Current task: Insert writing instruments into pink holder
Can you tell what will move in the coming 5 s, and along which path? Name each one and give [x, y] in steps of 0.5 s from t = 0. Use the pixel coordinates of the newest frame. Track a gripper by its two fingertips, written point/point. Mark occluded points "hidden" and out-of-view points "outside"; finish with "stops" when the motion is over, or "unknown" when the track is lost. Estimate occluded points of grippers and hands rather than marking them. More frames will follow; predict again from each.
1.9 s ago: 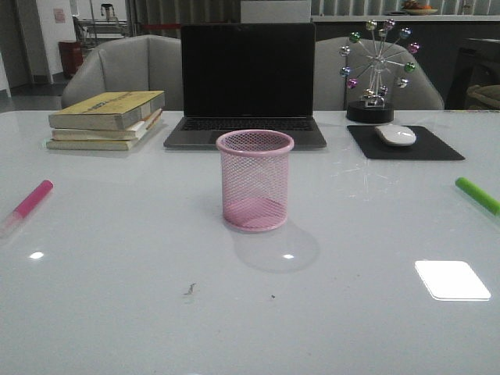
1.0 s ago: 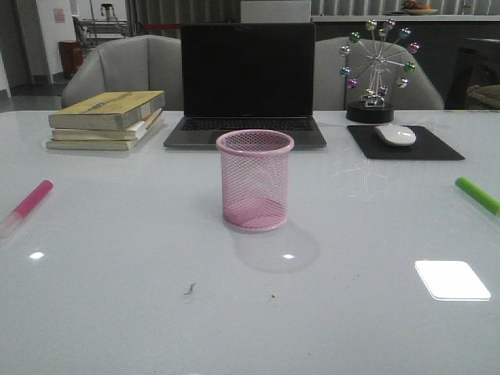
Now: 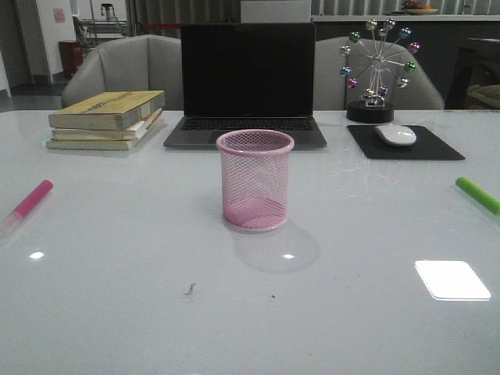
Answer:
robot's right gripper: outside outside outside outside outside outside outside [487, 144]/outside [480, 194]/outside [482, 213]/outside [484, 214]/outside

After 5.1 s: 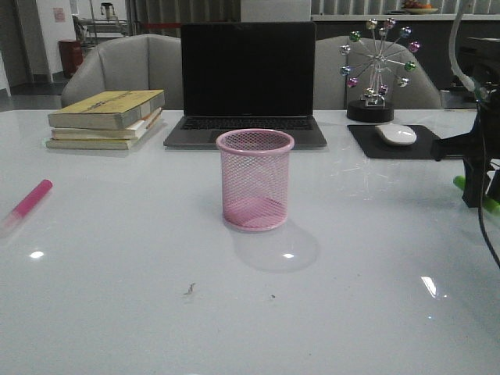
green highlighter pen: [481, 198] [450, 80] [367, 43] [284, 8] [268, 57] [251, 97] [246, 98] [247, 129] [260, 158] [251, 166] [251, 166]
robot's right gripper: [483, 212]/outside [442, 84]/[464, 83] outside outside [256, 55]/[276, 56] [243, 104]/[263, 103] [236, 107]/[257, 104] [237, 109]/[258, 106] [243, 103]/[269, 100] outside outside

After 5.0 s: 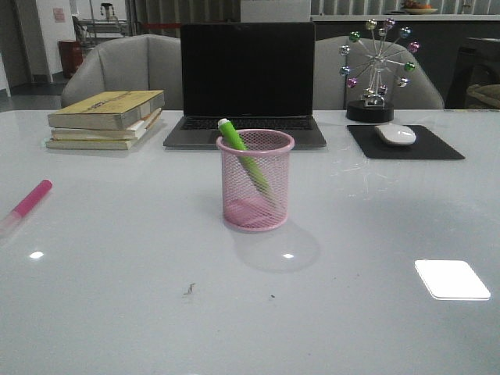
robot's left gripper: outside outside outside outside outside outside outside/[12, 90] outside/[35, 151] [10, 171]/[46, 169] [9, 207]/[46, 203] [8, 215]/[40, 212]

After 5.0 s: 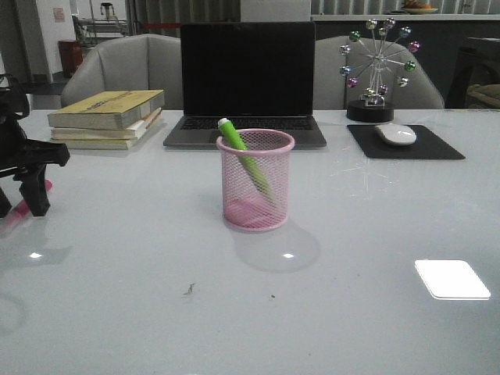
pink highlighter pen: [25, 208] [27, 206] [56, 163] [146, 80] [234, 1] [246, 23] [258, 46] [274, 59] [273, 112] [265, 163] [263, 164]
robot's left gripper: [8, 215]/[40, 212] [12, 219]/[29, 218] [48, 173]/[63, 173] [141, 54]/[154, 53] [240, 2]/[254, 0] [284, 29]/[300, 27] [259, 74]/[275, 73] [274, 87]/[290, 88] [266, 100]/[287, 101] [247, 88]/[275, 88] [199, 15]/[228, 11]

